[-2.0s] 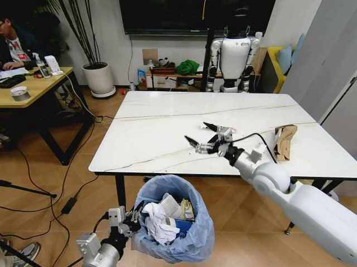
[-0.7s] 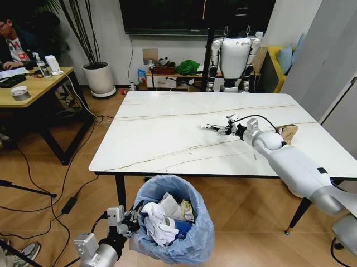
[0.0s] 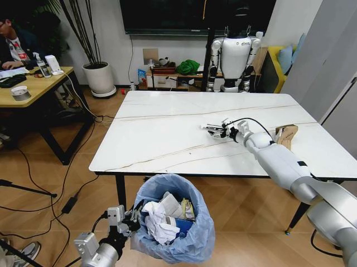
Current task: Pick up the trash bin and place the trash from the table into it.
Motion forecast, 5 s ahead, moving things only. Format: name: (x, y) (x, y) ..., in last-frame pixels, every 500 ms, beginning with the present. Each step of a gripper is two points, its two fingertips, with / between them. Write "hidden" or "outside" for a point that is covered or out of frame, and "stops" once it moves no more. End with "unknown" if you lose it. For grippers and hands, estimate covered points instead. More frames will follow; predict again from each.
white toothpaste tube: (218, 128) (217, 127) (217, 126) (216, 113) (191, 122) (172, 154) (153, 186) (151, 197) (154, 202) (156, 208) (156, 208)
robot's right gripper: (222, 123)/(210, 131) (228, 126)/(219, 132) (226, 130)/(225, 131) (226, 120)/(226, 120) (205, 129)/(204, 129) (185, 173)/(185, 173) (175, 191)/(175, 191) (170, 193)/(170, 194) (175, 185)/(173, 199) (203, 126)/(188, 141) (249, 123)/(232, 128)

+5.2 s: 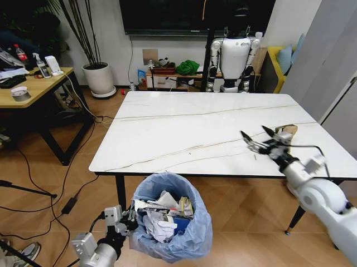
crushed brown cardboard box: (284, 142) (284, 142) (270, 142) (257, 142) (249, 142) (244, 142) (242, 142) (243, 142) (240, 137) (236, 127) (231, 117)
robot's right gripper: (266, 131)/(248, 136) (280, 153)/(262, 155) (282, 155)/(264, 157) (283, 155)/(265, 158) (281, 156)/(263, 158) (268, 144)/(249, 144) (247, 141)/(230, 141) (243, 144)/(228, 144) (240, 143)/(234, 142) (239, 141)/(239, 141) (242, 123)/(242, 123)

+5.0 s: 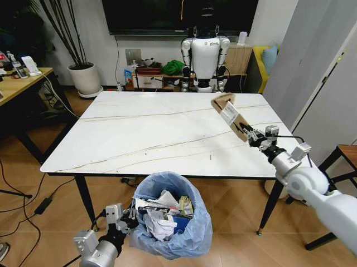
white toothpaste tube: (157, 205) (157, 203) (157, 202) (157, 201) (157, 201) (157, 201) (159, 203) (162, 205) (162, 205) (163, 207) (161, 212)
crushed brown cardboard box: (231, 117) (212, 116) (186, 141) (176, 167) (176, 174) (175, 177) (175, 183) (175, 189) (177, 189) (177, 191) (173, 196)
robot's right gripper: (242, 123)/(242, 123) (238, 118)/(238, 118) (208, 152)/(208, 152) (205, 179)/(205, 179) (204, 187)/(204, 187) (202, 187)/(202, 187) (198, 197)/(198, 197) (199, 193)/(198, 199) (201, 186)/(198, 209) (204, 179)/(200, 207) (214, 156)/(206, 181)

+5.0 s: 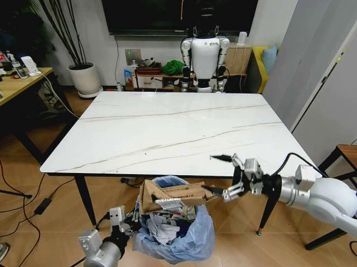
trash bin with blue liner: (173, 220) (173, 217) (173, 216) (172, 217) (167, 218) (162, 219) (158, 219) (156, 217) (153, 216) stops
white toothpaste tube: (161, 212) (160, 209) (160, 208) (159, 210) (155, 211) (151, 212) (147, 213) (146, 212) (144, 211) stops
crushed brown cardboard box: (173, 196) (173, 194) (173, 192) (172, 194) (169, 196) (165, 198) (161, 199) (160, 198) (158, 197) stops
robot's left gripper: (143, 205)/(143, 205) (143, 203)/(143, 203) (142, 201)/(142, 201) (141, 202)/(141, 202) (140, 203)/(140, 203) (131, 205)/(132, 205) (128, 205)/(128, 205) (127, 204)/(127, 204) (124, 203)/(124, 203) stops
robot's right gripper: (214, 156)/(206, 181) (219, 150)/(209, 171) (217, 158)/(207, 179) (255, 125)/(240, 137) (307, 145)/(286, 147) (298, 163)/(277, 166) (305, 180)/(282, 180) (313, 186)/(289, 184) stops

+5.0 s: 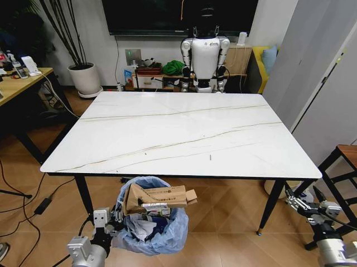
white toothpaste tube: (142, 211) (143, 210) (143, 211) (144, 211) (145, 212) (145, 213) (146, 213) (147, 214) stops
robot's left gripper: (122, 202)/(122, 202) (123, 202)/(123, 202) (124, 202)/(124, 202) (124, 203)/(125, 203) (125, 204)/(125, 204) (125, 205)/(125, 205) (126, 204)/(126, 204) (127, 205)/(127, 205) (127, 205)/(127, 205) (127, 206)/(127, 206) (127, 209)/(127, 209)

